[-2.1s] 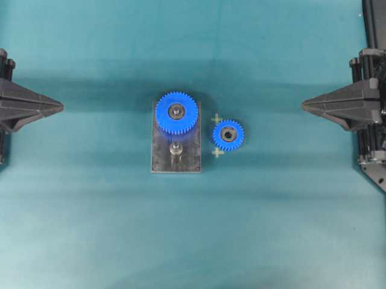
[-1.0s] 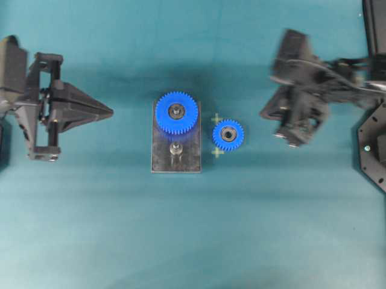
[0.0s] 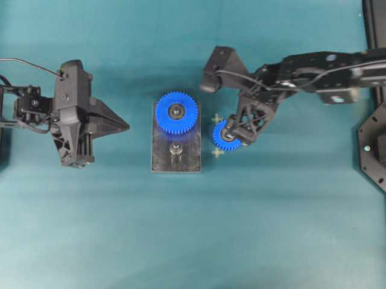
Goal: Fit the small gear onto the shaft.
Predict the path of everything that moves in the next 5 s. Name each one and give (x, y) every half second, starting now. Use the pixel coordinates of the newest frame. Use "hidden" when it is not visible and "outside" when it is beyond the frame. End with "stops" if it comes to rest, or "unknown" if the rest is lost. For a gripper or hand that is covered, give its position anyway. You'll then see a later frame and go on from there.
small blue gear: (228, 135) (228, 135) (225, 134) (212, 132) (192, 139) (173, 146) stops
robot's left gripper: (121, 126) (122, 127) (124, 126) (124, 126) (120, 127) (112, 127) stops
robot's right gripper: (241, 118) (239, 121) (239, 123) (217, 117) (184, 127) (178, 131) (181, 131) (181, 130) (181, 129) (181, 127) (174, 123)

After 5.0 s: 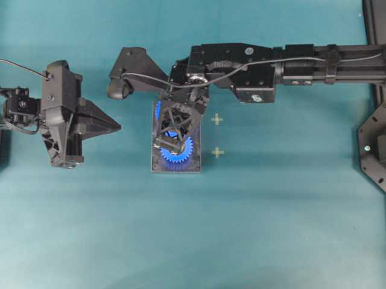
robot's right gripper: (174, 123) (174, 128) (211, 140) (179, 132) (172, 130) (194, 133) (173, 120) (178, 125) (198, 133) (181, 128) (177, 125)

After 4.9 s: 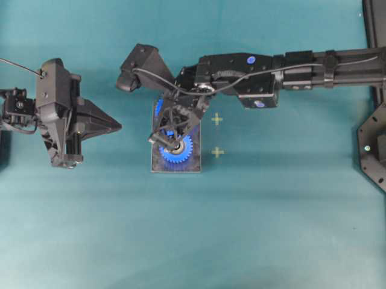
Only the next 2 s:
robot's right gripper: (173, 125) (201, 147) (177, 131) (174, 130) (191, 123)

